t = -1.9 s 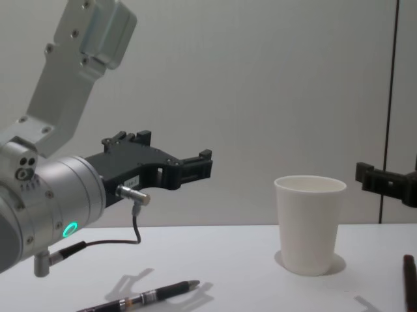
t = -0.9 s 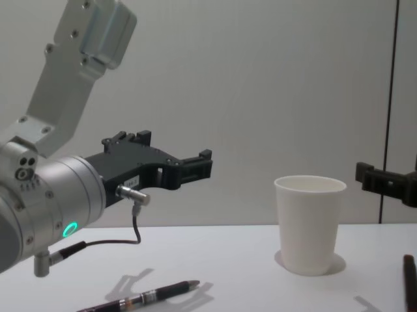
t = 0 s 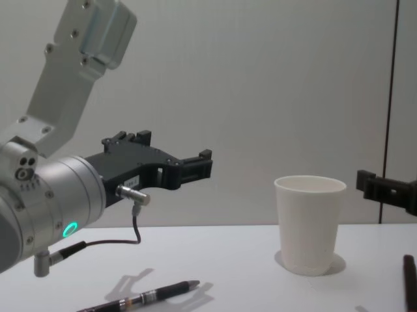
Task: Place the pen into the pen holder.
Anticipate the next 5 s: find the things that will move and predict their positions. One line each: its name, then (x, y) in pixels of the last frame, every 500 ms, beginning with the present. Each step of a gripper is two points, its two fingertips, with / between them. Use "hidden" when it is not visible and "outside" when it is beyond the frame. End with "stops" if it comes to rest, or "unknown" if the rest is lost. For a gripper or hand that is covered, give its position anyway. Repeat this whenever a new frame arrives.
right gripper: (361, 179)/(416, 169) (372, 176)/(416, 166) (378, 182)/(416, 173) (372, 208)/(416, 199) (368, 233)/(416, 225) (369, 253)/(416, 245) (370, 273)/(416, 266) (372, 281)/(416, 274) (378, 280)/(416, 274) (389, 279)/(416, 275) (400, 279)/(414, 277)

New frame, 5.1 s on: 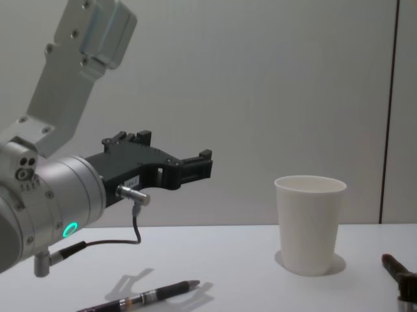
black marker with red ends: (412, 285) (412, 277) (408, 237) (390, 180) (365, 137) (336, 128) (311, 128) (299, 129) (290, 131) (289, 160) (293, 208)
right gripper: (402, 279)/(413, 277) (399, 270)/(414, 267) (392, 229)/(410, 223) (376, 172)/(394, 165) (354, 132)/(370, 122) (327, 125)/(342, 114) (304, 125)/(317, 115) (292, 127)/(305, 117) (284, 129)/(296, 119) (273, 131)/(296, 117) (262, 134)/(302, 112)

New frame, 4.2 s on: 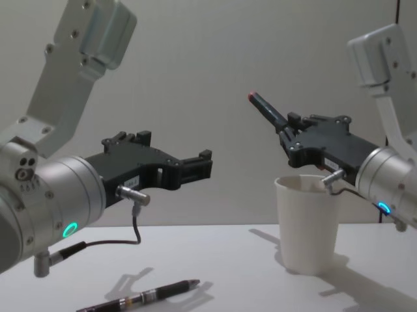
black marker with red ends: (287, 132) (291, 179) (293, 208) stops
left gripper: (146, 136)/(207, 156) (146, 136)/(207, 156) (146, 136)/(207, 156) (146, 136)/(207, 156) (146, 136)/(207, 156) (146, 136)/(207, 156) (146, 136)/(207, 156) (146, 136)/(207, 156) (146, 137)/(208, 157) (146, 142)/(206, 162) (134, 158)/(190, 179)
right gripper: (280, 130)/(292, 120) (269, 132)/(298, 115) (263, 133)/(304, 110) (266, 130)/(311, 105) (269, 128)/(318, 99) (293, 133)/(347, 108) (330, 146)/(387, 129) (355, 165)/(414, 153) (360, 171)/(416, 160) stops

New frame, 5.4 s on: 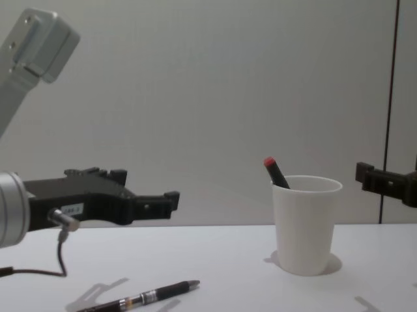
left gripper: (122, 177)/(175, 200) (118, 202)/(166, 228) (115, 227)/(156, 256) (110, 254)/(149, 285) (106, 273)/(143, 306) (106, 281)/(140, 311) (110, 285)/(139, 310) (114, 288)/(137, 308) (117, 291)/(134, 307) (119, 294)/(130, 305) (120, 292)/(128, 301)

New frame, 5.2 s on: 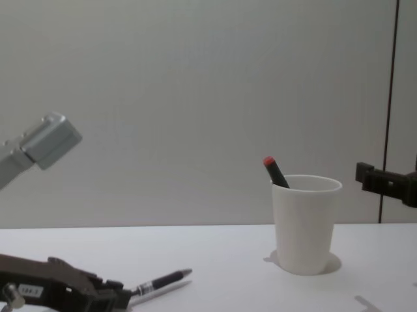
black ballpoint pen with silver tip: (132, 293) (140, 235) (152, 188) (179, 164) (210, 156) (230, 151) (250, 145) (259, 143) stops
left gripper: (121, 289)/(128, 298) (127, 234)/(136, 241) (138, 188)/(148, 194) (163, 165)/(173, 172) (193, 158)/(204, 166) (212, 152)/(223, 161) (231, 147)/(242, 157) (240, 145)/(251, 154) stops
right gripper: (360, 171)/(416, 160) (360, 171)/(416, 160) (360, 171)/(416, 160) (360, 171)/(416, 160) (359, 170)/(416, 160) (358, 167)/(416, 160) (357, 165)/(415, 160) (352, 155)/(405, 161) (334, 131)/(378, 158) (310, 101)/(348, 149) (303, 93)/(339, 143)

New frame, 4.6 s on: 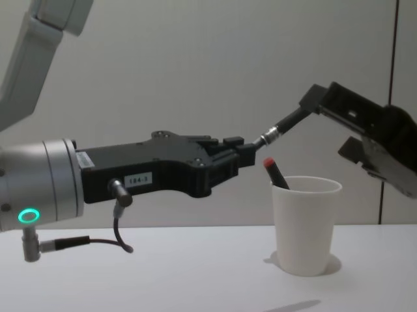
left gripper: (241, 144)/(252, 154) (241, 144)/(252, 154) (241, 144)/(252, 154) (241, 144)/(252, 154) (241, 144)/(252, 154) (241, 144)/(252, 154) (241, 144)/(252, 154) (241, 144)/(252, 154) (241, 145)/(252, 155) (239, 144)/(257, 156) (231, 140)/(269, 162)
right gripper: (308, 96)/(345, 146) (302, 92)/(338, 143) (293, 94)/(326, 143) (278, 102)/(310, 148) (265, 103)/(296, 148) (261, 100)/(293, 144) (258, 94)/(288, 138) (263, 100)/(282, 128) (269, 107)/(278, 121) stops

